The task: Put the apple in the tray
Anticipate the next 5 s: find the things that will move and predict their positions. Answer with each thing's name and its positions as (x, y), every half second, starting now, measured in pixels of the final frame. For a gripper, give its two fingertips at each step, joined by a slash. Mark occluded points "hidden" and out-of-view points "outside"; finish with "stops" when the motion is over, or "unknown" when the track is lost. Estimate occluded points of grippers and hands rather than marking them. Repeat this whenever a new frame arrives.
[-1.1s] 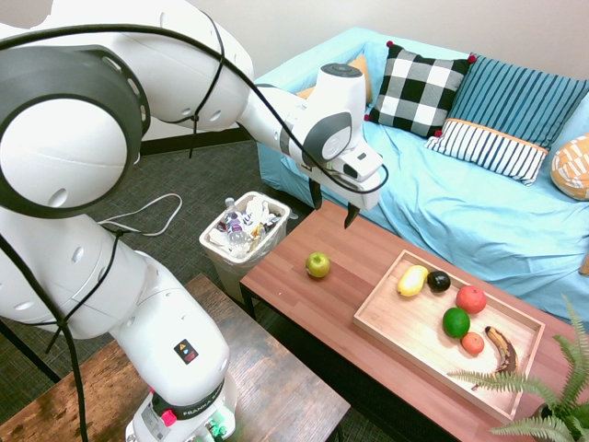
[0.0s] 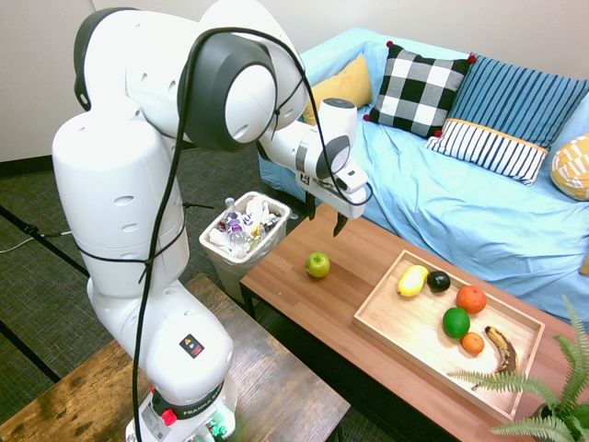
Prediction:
green apple: (318, 265) (318, 265) (317, 265) (317, 265) (317, 265) (318, 263) (325, 257) (362, 254) (408, 299) (418, 321) (417, 322)
gripper: (337, 231)/(316, 216) (332, 246)/(312, 231) (330, 257)/(310, 243) (325, 260)/(306, 248) (328, 265)/(308, 253) (329, 267)/(310, 256) (337, 259)/(322, 249) (371, 256)/(355, 244) (418, 301)/(402, 285) (429, 329)/(415, 312) (426, 330)/(414, 312)

